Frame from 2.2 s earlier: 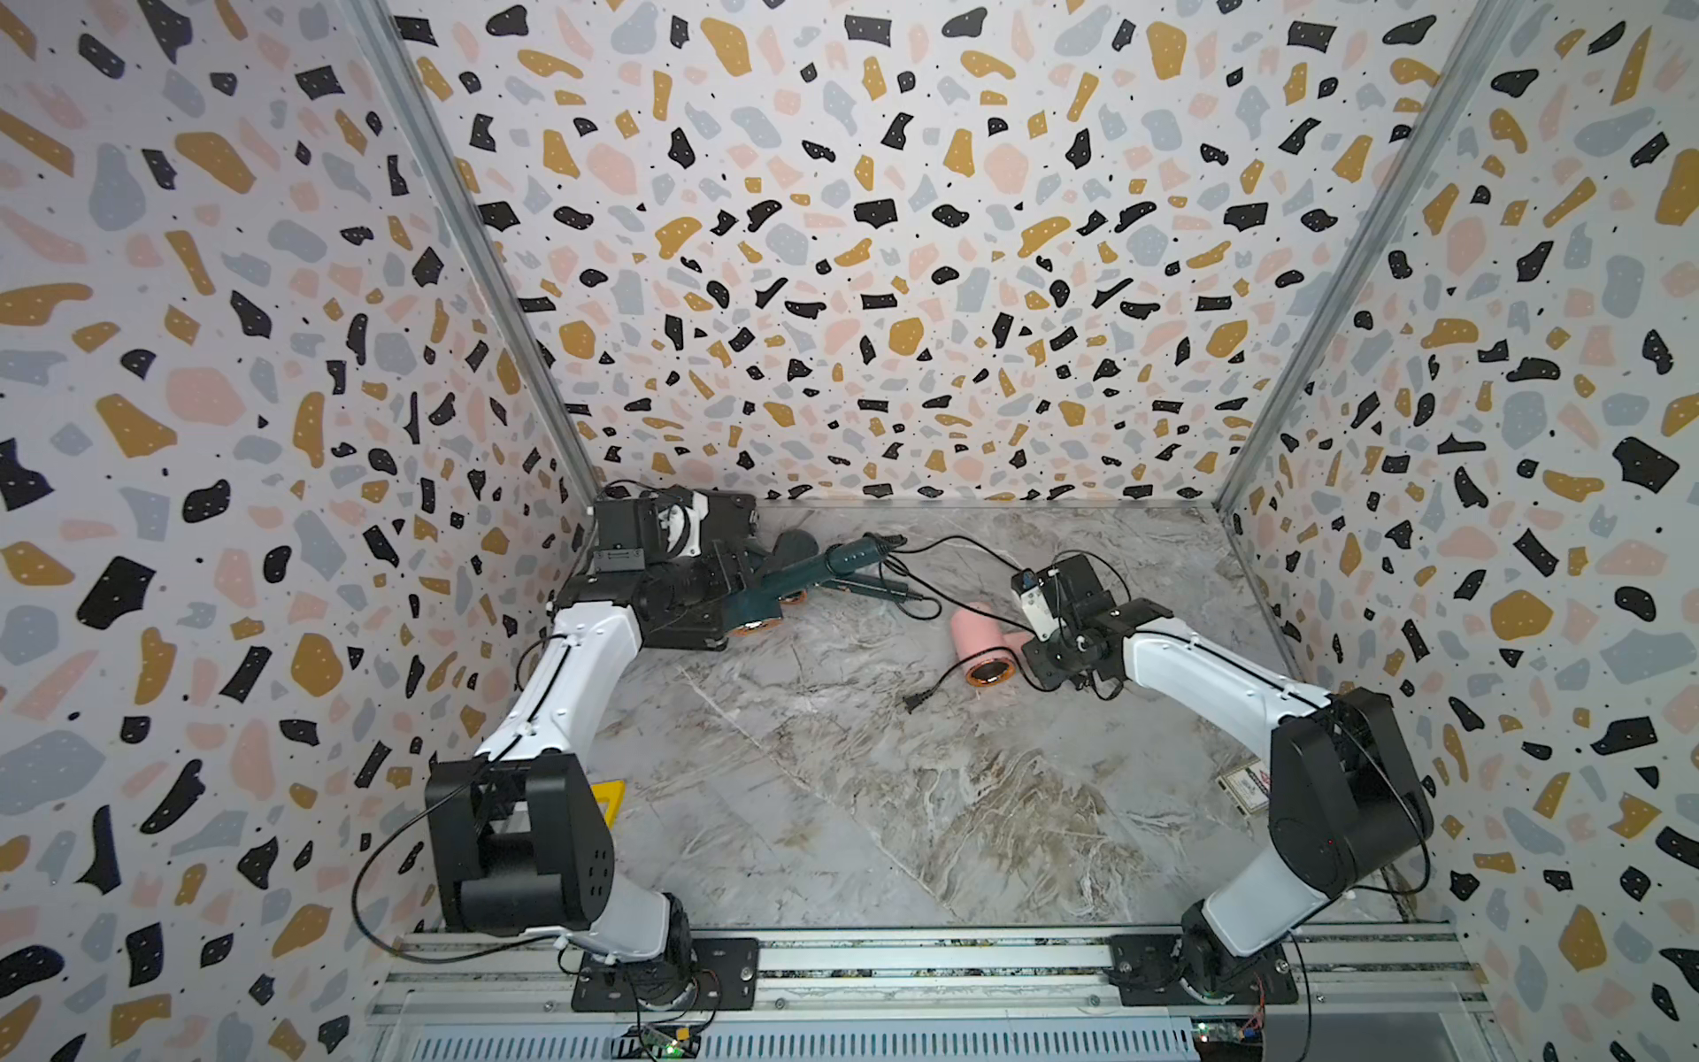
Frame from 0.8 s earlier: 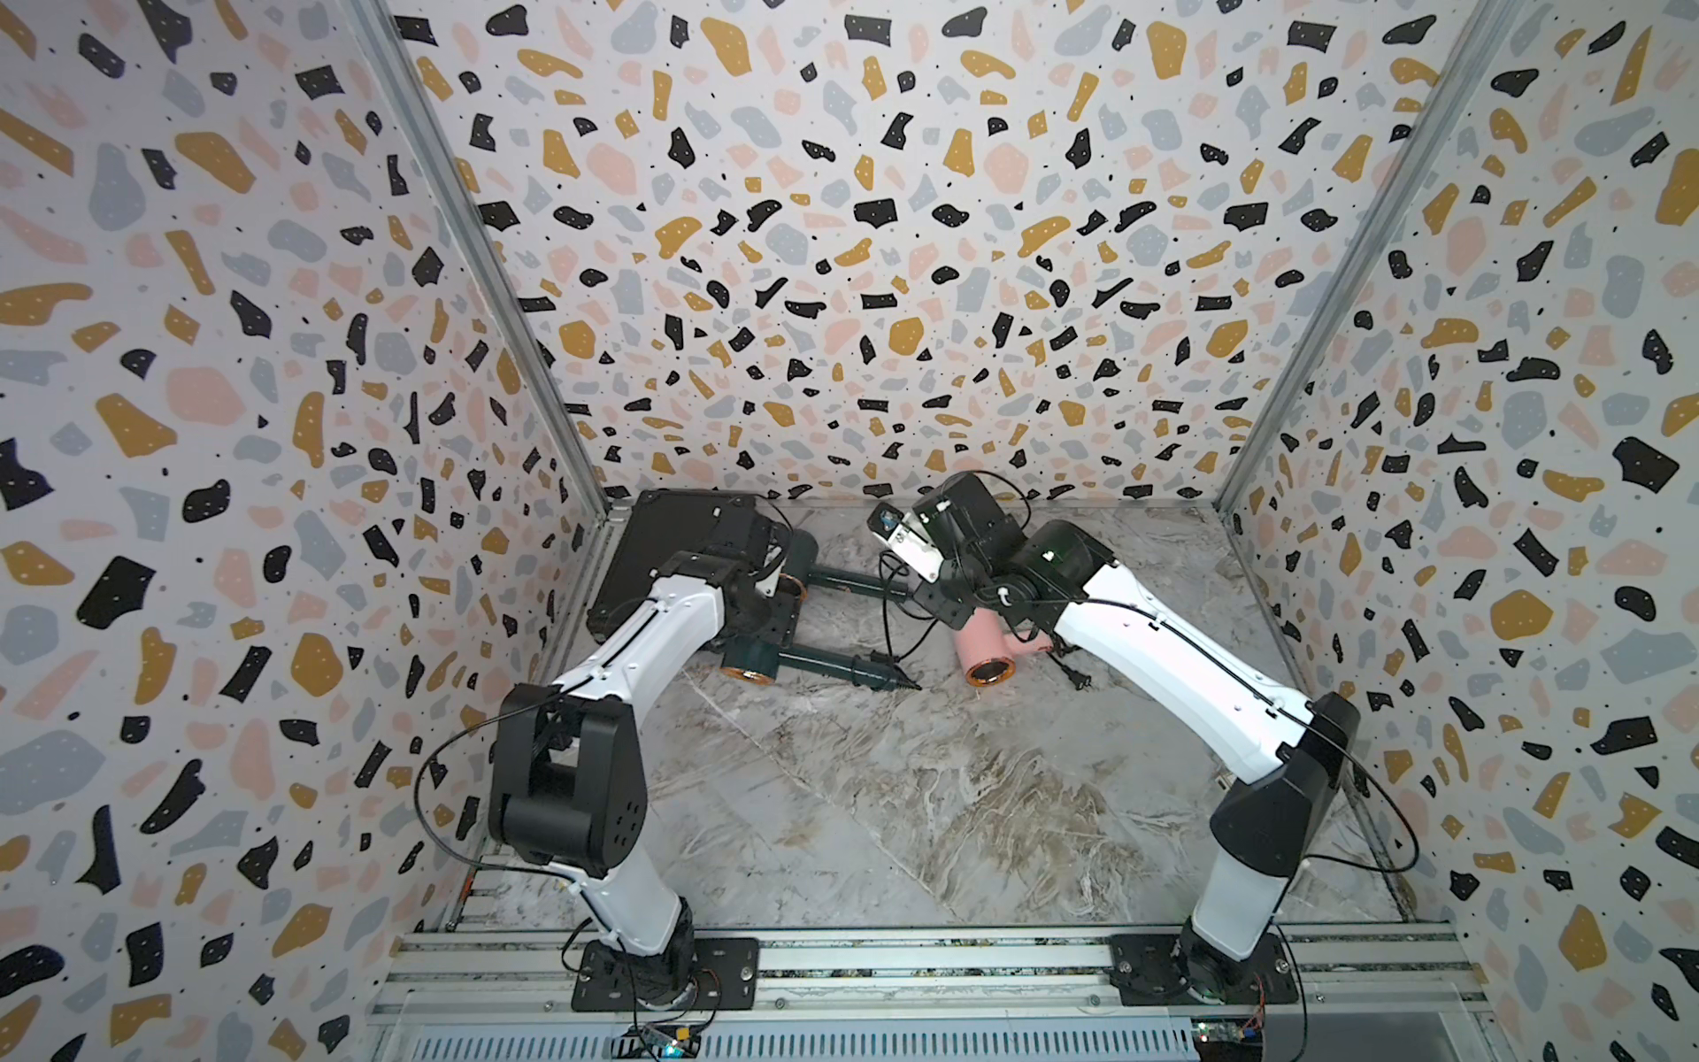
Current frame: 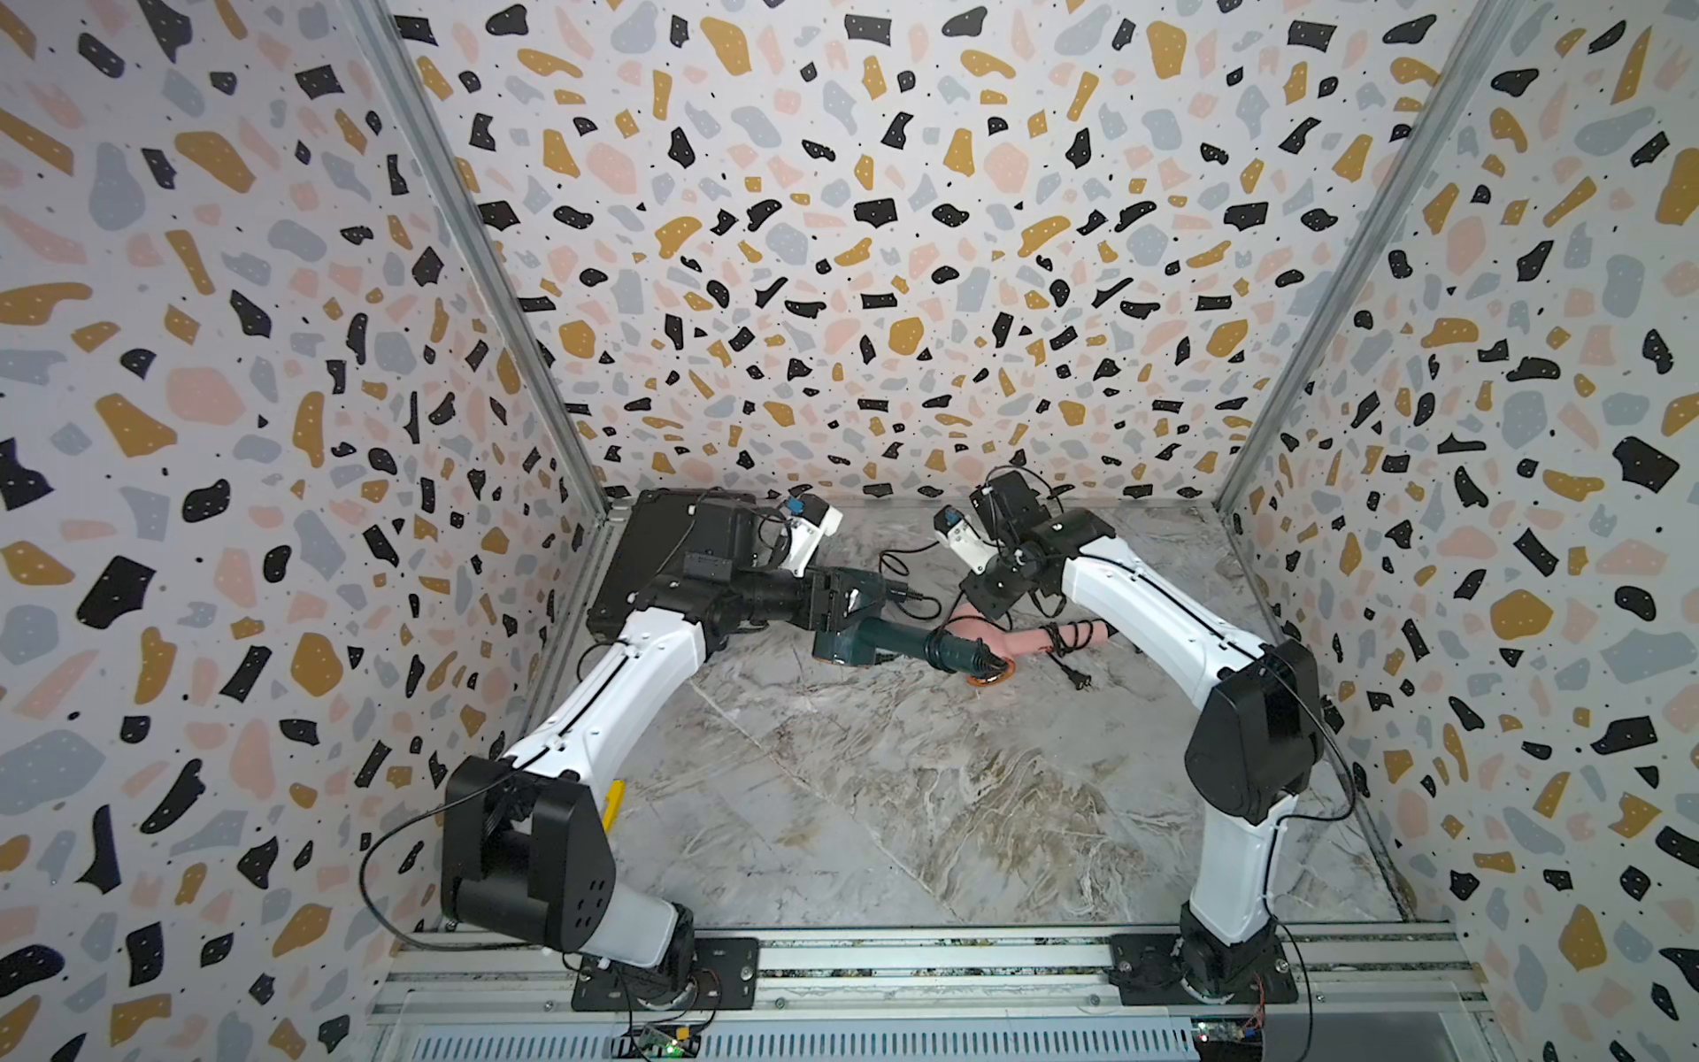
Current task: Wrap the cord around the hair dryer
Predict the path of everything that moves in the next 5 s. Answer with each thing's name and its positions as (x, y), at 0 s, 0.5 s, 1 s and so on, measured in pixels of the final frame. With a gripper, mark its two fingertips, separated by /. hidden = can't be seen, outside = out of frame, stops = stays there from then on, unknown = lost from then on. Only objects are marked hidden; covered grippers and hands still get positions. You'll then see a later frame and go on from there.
dark green hair dryer: (897, 635) (855, 568) (818, 589) (818, 589) (833, 600) (831, 630) (838, 678) (865, 704) (893, 645) (888, 609) (885, 599)
left gripper: (847, 584)/(842, 624) (799, 547)/(802, 587) (751, 587)/(759, 624) (751, 591)/(759, 628) (779, 601)/(776, 640) (785, 623)/(775, 662) (800, 643)/(785, 680) (834, 657)/(816, 693) (840, 609)/(836, 650) (822, 573)/(819, 617) (814, 558)/(809, 607)
right gripper: (977, 592)/(985, 603) (985, 627)/(993, 637) (953, 690)/(961, 701) (938, 679)/(946, 690) (932, 677)/(940, 688) (916, 673)/(924, 684) (906, 647)/(914, 658) (912, 625)/(920, 636) (957, 622)/(964, 633) (959, 641)/(965, 655) (928, 658)/(935, 673)

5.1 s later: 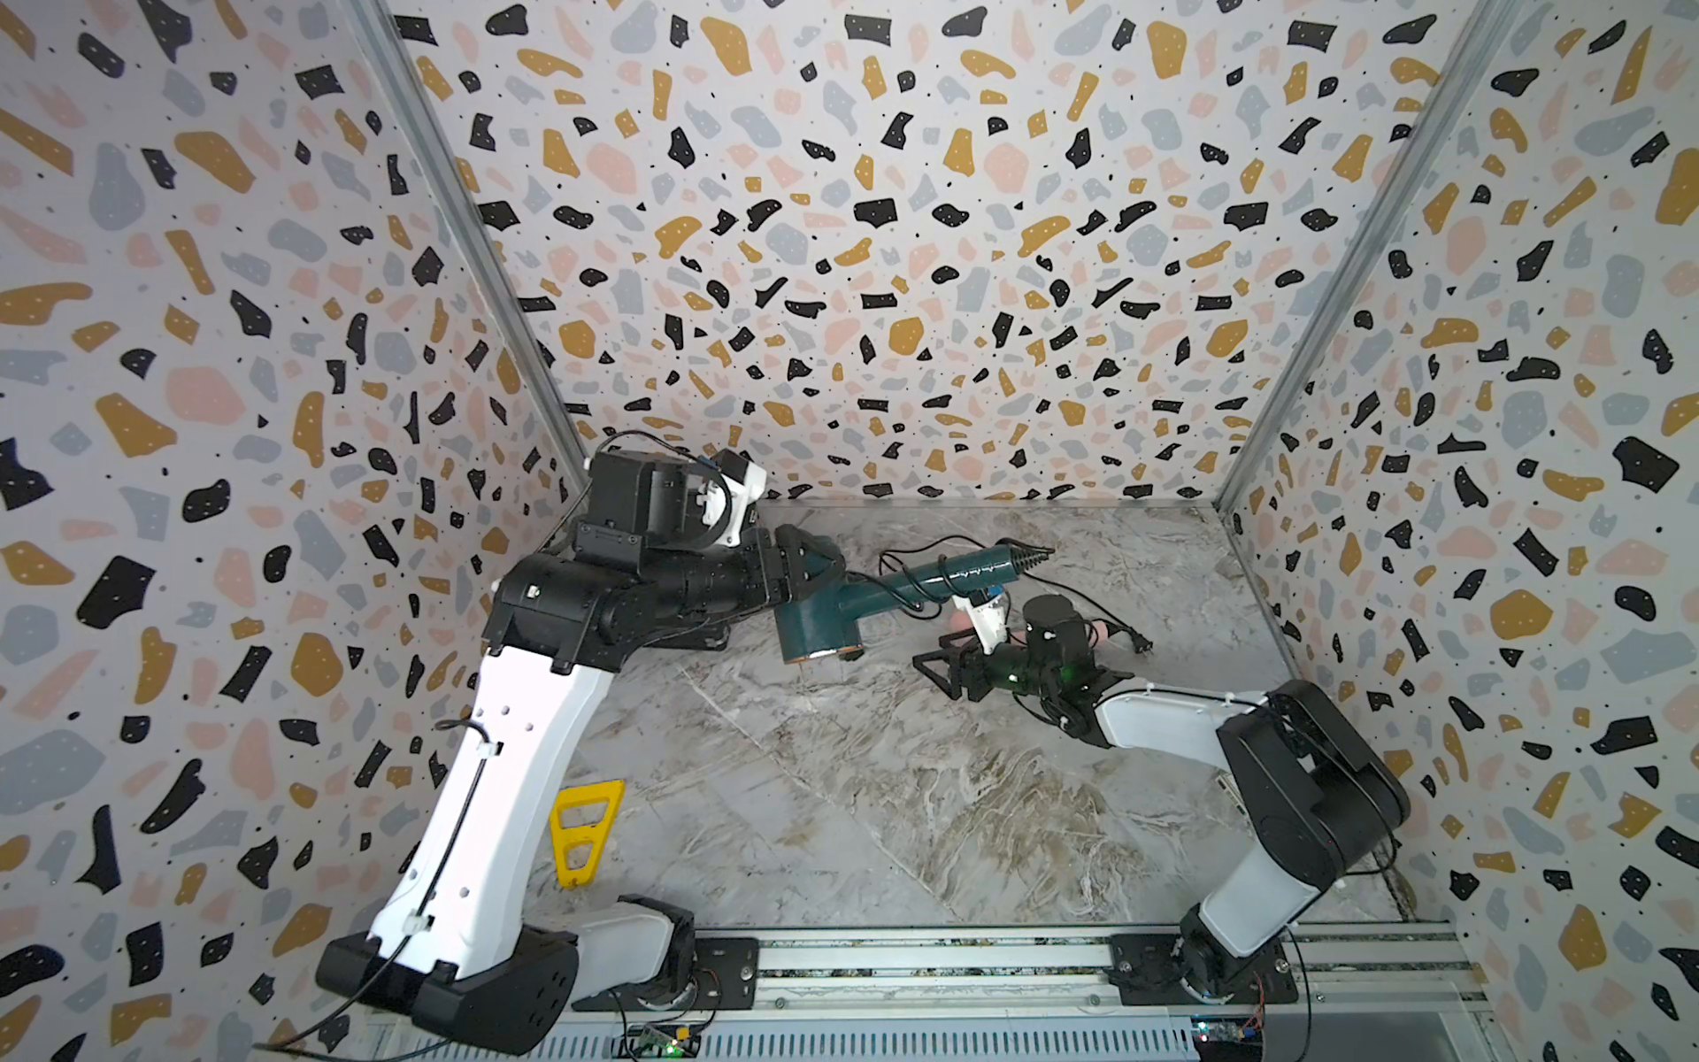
dark green hair dryer: (884, 597) (889, 605) (889, 605) (882, 601) (844, 580) (765, 576) (754, 611) (797, 652) (855, 709) (908, 698) (912, 621)
left gripper: (812, 555)/(807, 605) (815, 560)/(810, 613) (815, 560)/(810, 613) (808, 559)/(802, 612) (772, 556)/(762, 604) (712, 574)/(690, 611) (709, 603)/(685, 635) (759, 626)/(733, 658) (828, 658)/(799, 690) (858, 650)/(850, 693) (859, 598)/(858, 643)
right gripper: (921, 661)/(929, 677) (884, 689)/(891, 705) (866, 700)/(874, 716) (855, 680)/(863, 695) (884, 693)/(892, 707) (940, 698)/(948, 712) (958, 706)/(966, 720) (950, 672)/(958, 685) (942, 621)/(950, 634) (964, 589)/(972, 603) (984, 630)/(992, 643)

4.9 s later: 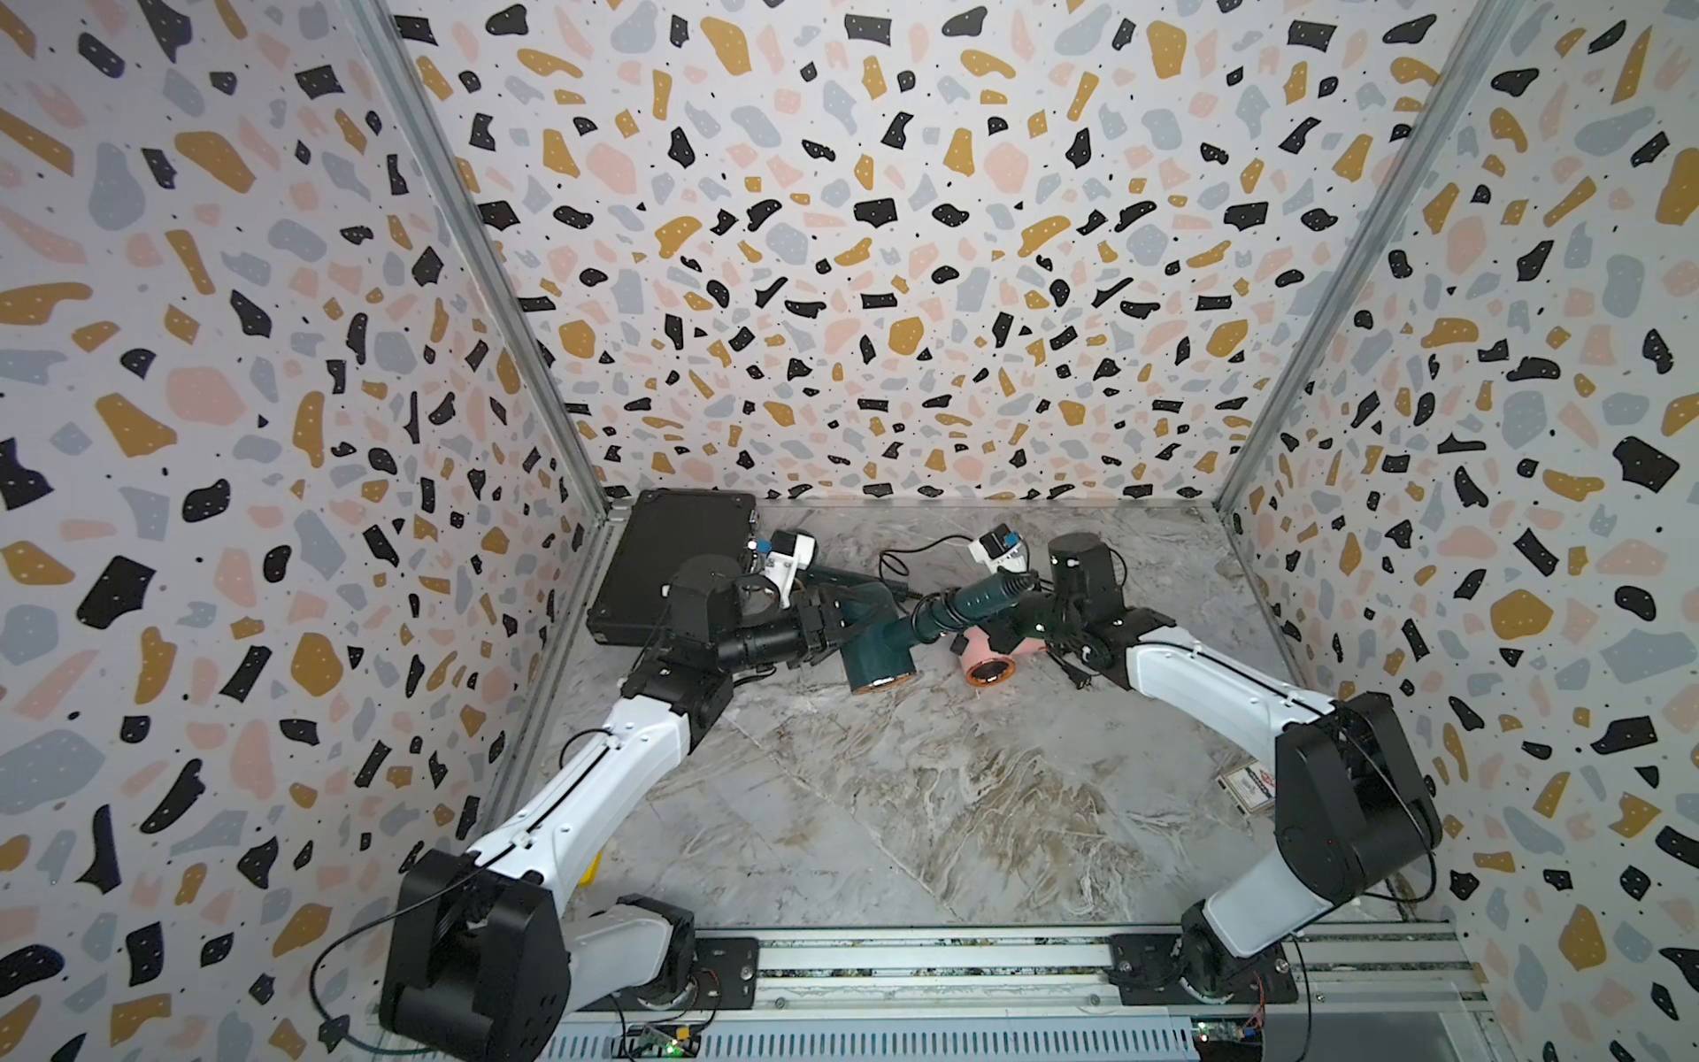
dark green hair dryer: (916, 629) (895, 589) (865, 637) (858, 654) (843, 667) (813, 672) (824, 687) (849, 706) (878, 709) (909, 682) (912, 674)
left gripper: (863, 600)/(863, 645) (844, 592)/(839, 635) (823, 635)/(804, 672) (809, 644)/(789, 684) (799, 651)/(774, 690) (776, 654)/(746, 689) (792, 662)/(753, 687) (823, 670)/(780, 692) (847, 668)/(813, 696) (860, 652)/(846, 690) (853, 644)/(847, 690)
right gripper: (993, 624)/(1001, 637) (948, 653)/(956, 666) (958, 685)/(966, 698) (968, 691)/(976, 704) (977, 692)/(985, 706) (967, 689)/(975, 703) (940, 673)/(948, 687) (933, 665)/(941, 678) (945, 659)/(953, 672) (977, 640)/(985, 653) (987, 650)/(995, 663)

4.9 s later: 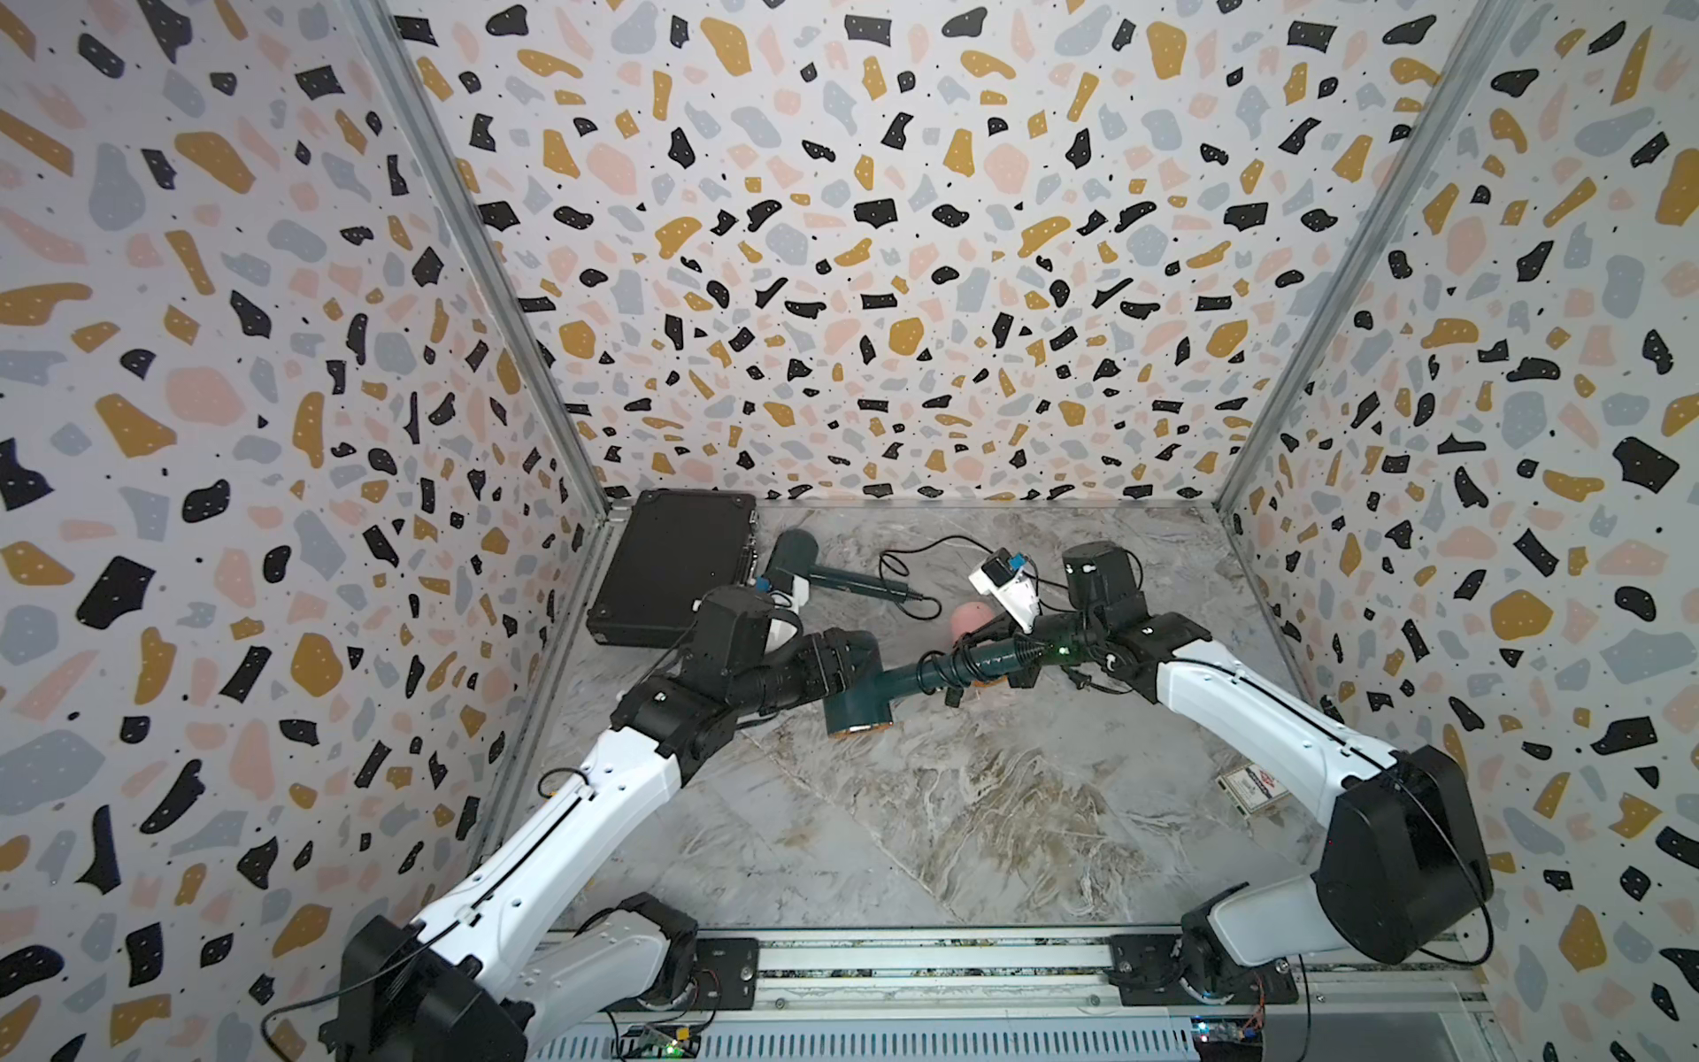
dark green hair dryer: (910, 677) (918, 656) (917, 650) (898, 640) (840, 652) (849, 695) (895, 721) (896, 710) (884, 710) stops
left gripper: (852, 648)/(847, 693) (855, 621)/(849, 669) (856, 617)/(850, 664) (836, 631)/(822, 676) (791, 657)/(771, 695) (808, 694)/(781, 727) (845, 711)/(828, 751) (845, 694)/(828, 737) (850, 671)/(827, 707) (863, 677)/(822, 695) (867, 683)/(820, 690)
right gripper: (985, 650)/(993, 664) (1001, 645)/(1006, 658) (991, 653)/(996, 667) (958, 658)/(964, 671) (925, 689)/(933, 703) (944, 683)/(952, 696) (975, 684)/(983, 698) (979, 701)/(989, 715) (975, 730)/(988, 741) stops

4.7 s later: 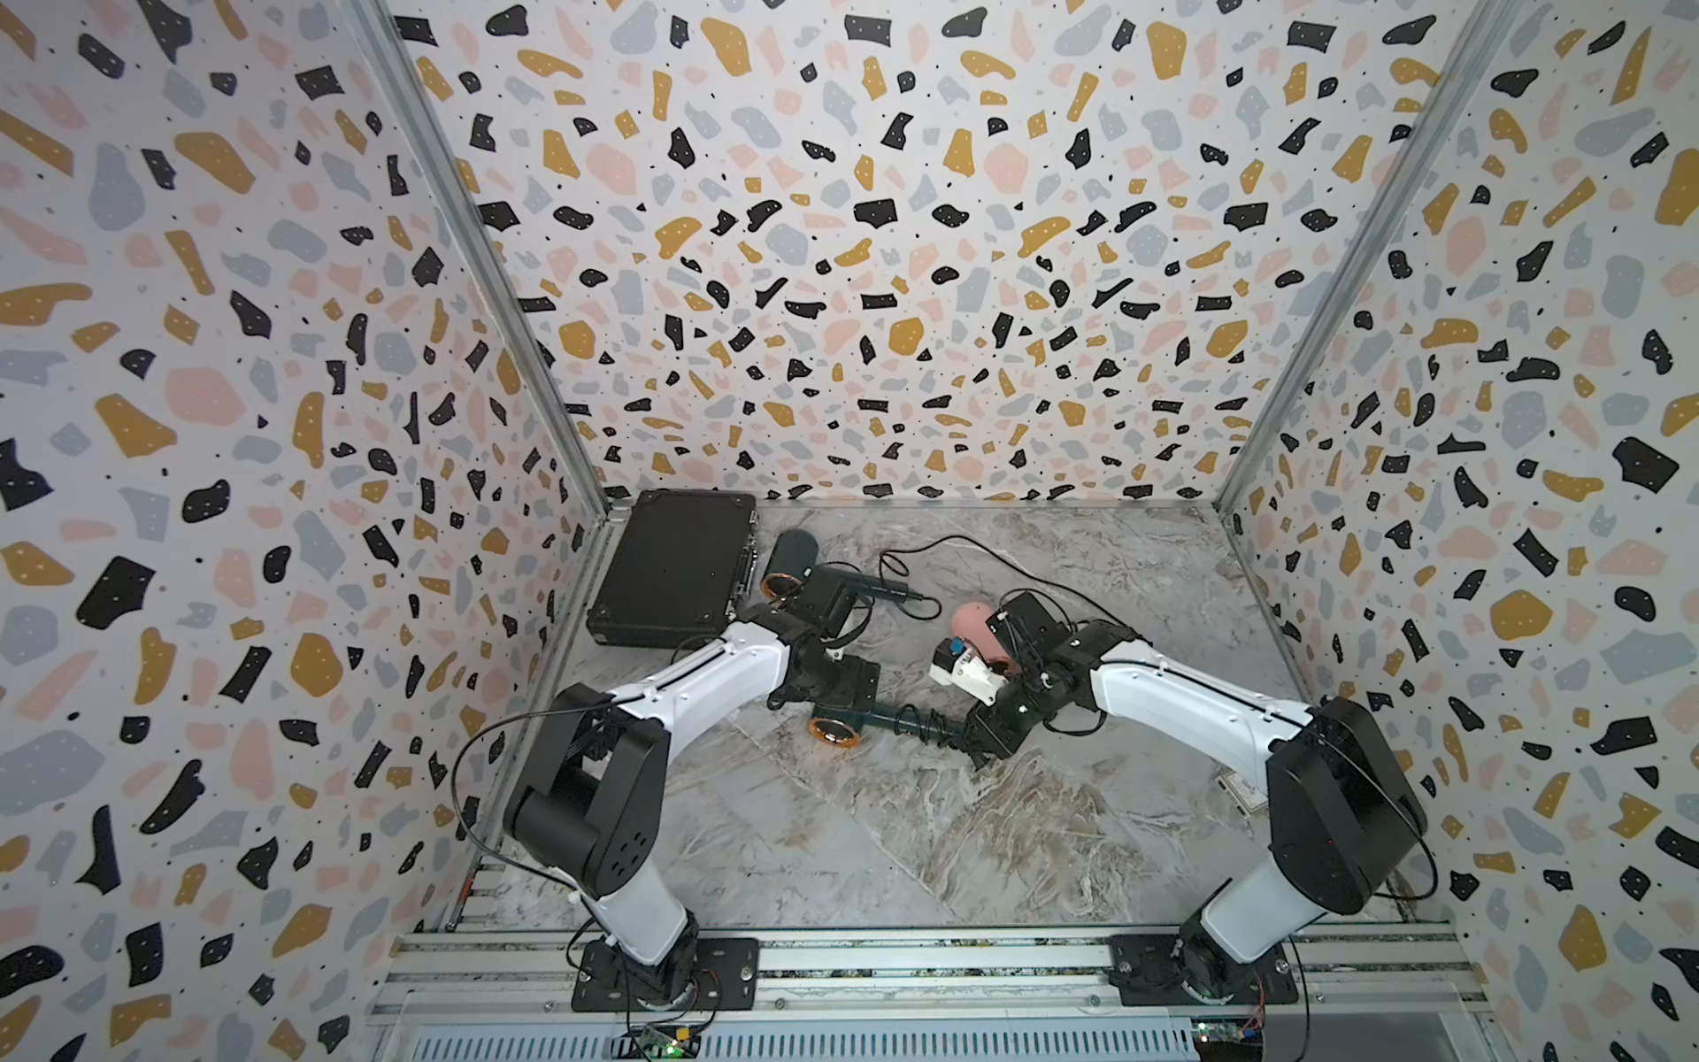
dark green hair dryer: (884, 714) (882, 718) (880, 721) (876, 725) (870, 741) (873, 760) (880, 761) (873, 751) (862, 734) (861, 699) (860, 672)
left gripper: (865, 680)/(820, 693) (867, 685)/(820, 688) (866, 689)/(818, 686) (860, 693)/(813, 690) (856, 705)/(810, 699) (858, 720)/(814, 716) (857, 723)/(820, 734) (845, 712)/(816, 742) (837, 698)/(800, 720) (841, 669)/(802, 683) (843, 637)/(806, 646)
right gripper: (972, 738)/(985, 749) (970, 741)/(983, 752) (968, 746)/(981, 757) (964, 754)/(977, 764) (957, 757)/(971, 768) (954, 763)/(967, 774) (946, 754)/(959, 766) (938, 732)/(951, 745) (939, 722)/(952, 735) (935, 692)/(948, 706) (933, 668)/(947, 681)

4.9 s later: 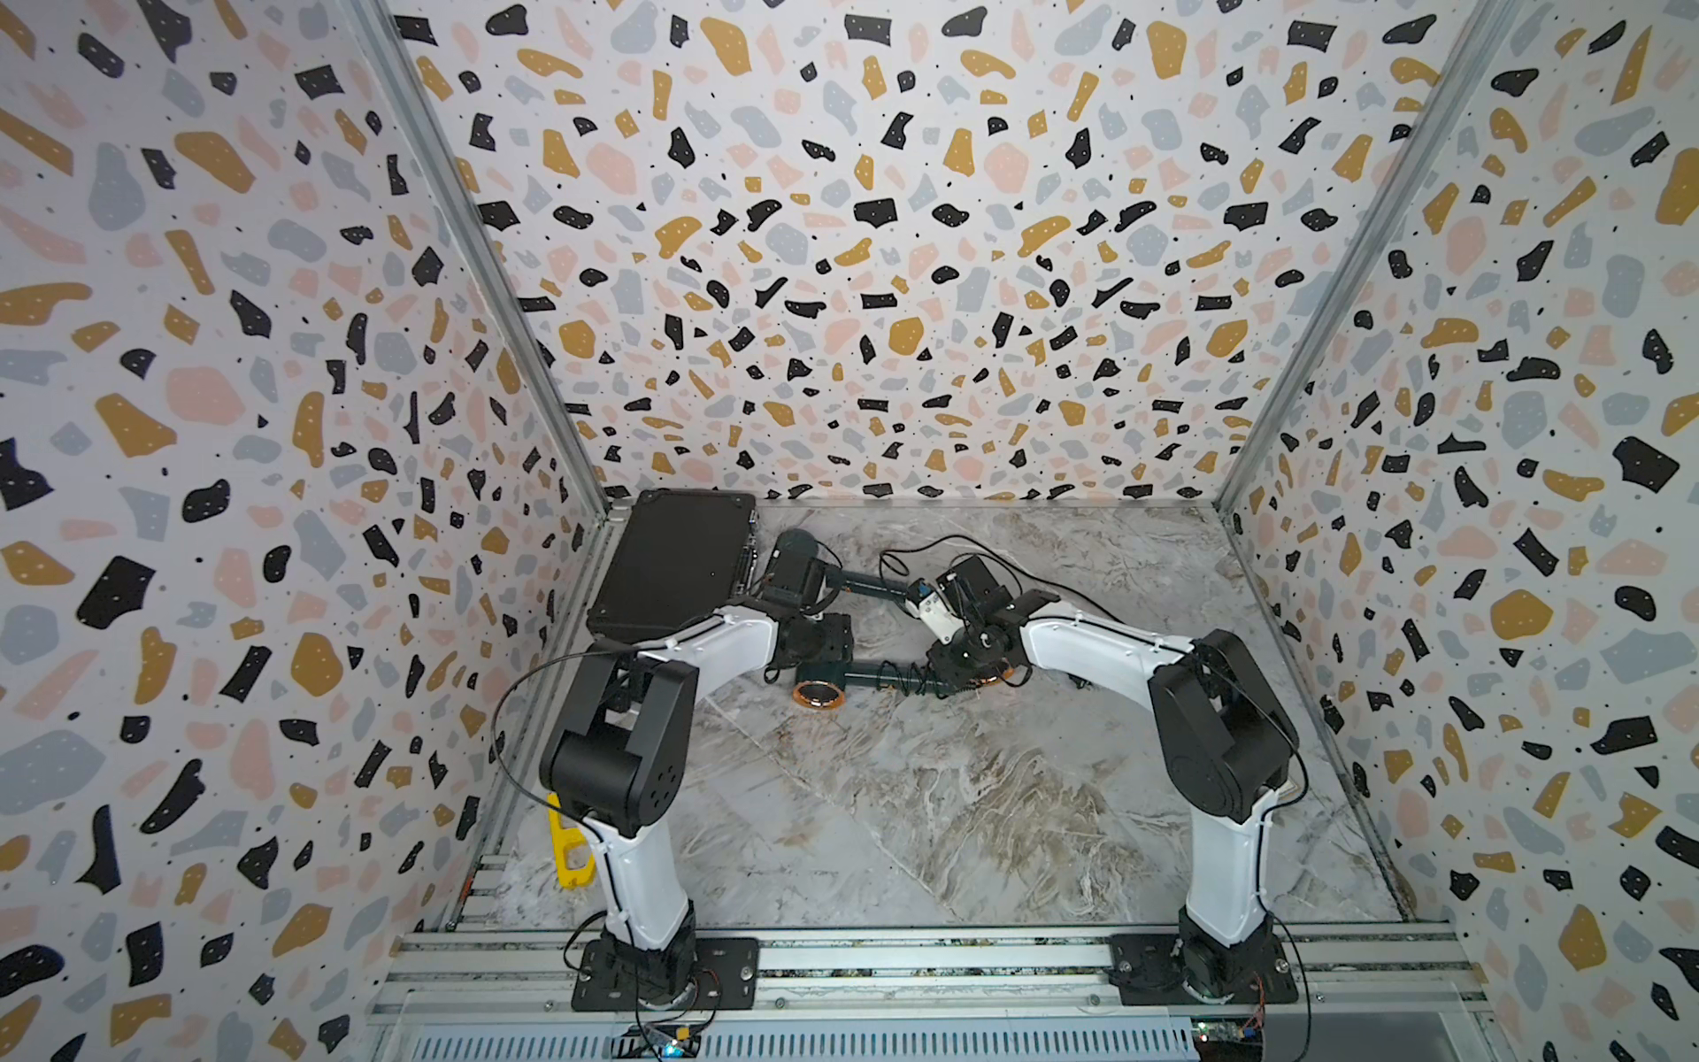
left gripper: (844, 645)/(804, 653) (840, 603)/(814, 620) (835, 561)/(824, 587) (828, 546)/(804, 560) (820, 554)/(780, 552) (813, 561)/(774, 558) (807, 560)/(766, 558) (794, 526)/(749, 523) (798, 514)/(764, 527) (807, 512)/(786, 544) (809, 515)/(788, 548)
right gripper: (932, 669)/(945, 682) (940, 661)/(956, 678) (947, 654)/(967, 673) (963, 674)/(984, 697) (978, 703)/(1001, 725) (988, 710)/(1012, 733) (996, 704)/(1018, 727) (996, 660)/(1015, 684) (973, 636)/(992, 661) (948, 621)/(966, 648) (954, 626)/(972, 653)

